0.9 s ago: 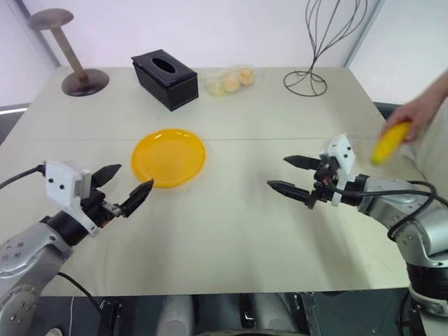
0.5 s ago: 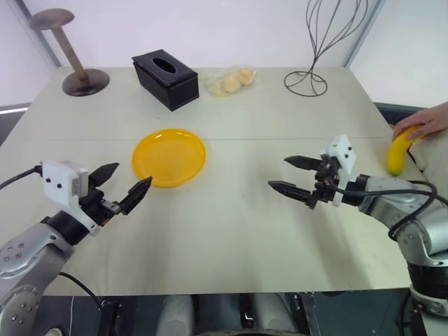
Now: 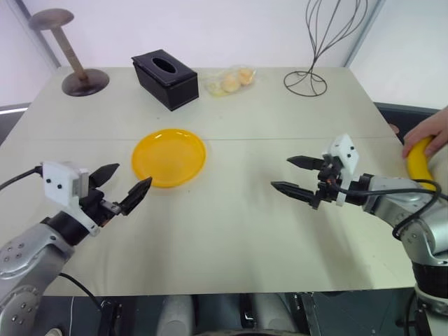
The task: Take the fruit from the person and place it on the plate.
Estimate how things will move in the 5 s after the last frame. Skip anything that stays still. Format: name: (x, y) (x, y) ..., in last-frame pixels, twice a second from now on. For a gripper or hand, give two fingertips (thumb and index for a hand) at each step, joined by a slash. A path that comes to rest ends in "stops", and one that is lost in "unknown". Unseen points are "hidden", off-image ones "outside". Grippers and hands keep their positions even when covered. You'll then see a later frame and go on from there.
yellow banana: (419, 162) (380, 146) (298, 97) (298, 99) (294, 98) (296, 99) (295, 98) (266, 105) (188, 113) (167, 133) (166, 148)
left gripper: (119, 164)/(152, 178) (120, 162)/(153, 176) (125, 163)/(157, 177) (133, 161)/(165, 175) (132, 155)/(163, 169) (154, 155)/(181, 173) (168, 156)/(193, 178) (153, 159)/(179, 176) (121, 174)/(150, 187) (93, 183)/(127, 194) (82, 188)/(118, 197)
right gripper: (286, 160)/(271, 183) (288, 162)/(272, 185) (288, 160)/(272, 183) (283, 105)/(277, 108) (290, 108)/(283, 113) (285, 108)/(278, 113) (285, 109)/(278, 113) (258, 124)/(251, 127) (185, 135)/(178, 139) (168, 152)/(161, 156) (167, 156)/(156, 165)
human hand: (426, 153)/(404, 155) (389, 133)/(368, 134) (307, 85)/(292, 82) (307, 87)/(291, 83) (305, 86)/(288, 83) (306, 87)/(289, 84) (303, 84)/(288, 82) (366, 100)/(348, 100) (407, 131)/(399, 127) stops

